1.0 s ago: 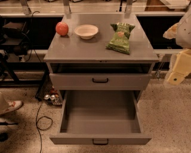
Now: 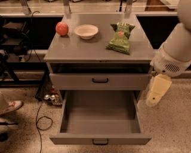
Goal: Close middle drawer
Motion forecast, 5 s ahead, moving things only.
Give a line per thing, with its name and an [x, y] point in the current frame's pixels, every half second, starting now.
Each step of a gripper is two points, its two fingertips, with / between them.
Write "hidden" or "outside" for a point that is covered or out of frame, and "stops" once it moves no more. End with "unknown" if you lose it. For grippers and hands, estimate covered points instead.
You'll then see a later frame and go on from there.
grey drawer with black handle: [100, 117] [100, 117] [100, 117] [100, 117] [100, 117] [100, 117] [100, 117] [100, 117] [100, 116] [100, 114] [100, 110]
robot gripper: [150, 105]/[152, 64] [140, 116]/[145, 82] [136, 126]/[143, 94] [134, 134]/[141, 106] [134, 139]/[137, 122] [134, 142]/[134, 136] [134, 147]/[134, 143] [133, 150]/[133, 147] [130, 148]/[130, 145] [128, 146]/[128, 143] [126, 144]/[125, 141]

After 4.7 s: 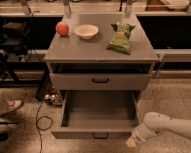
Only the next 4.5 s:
grey drawer with black handle: [100, 114] [100, 108] [100, 103] [100, 99] [100, 99] [100, 98] [100, 96] [99, 95] stops
robot gripper: [128, 146]/[127, 143] [125, 143]/[124, 140] [120, 135]/[118, 132] [116, 127]/[114, 124] [118, 122]/[116, 119] [121, 117]/[118, 114] [122, 115]/[120, 112] [123, 110]/[121, 107] [126, 110]/[123, 106] [130, 113]/[128, 110]

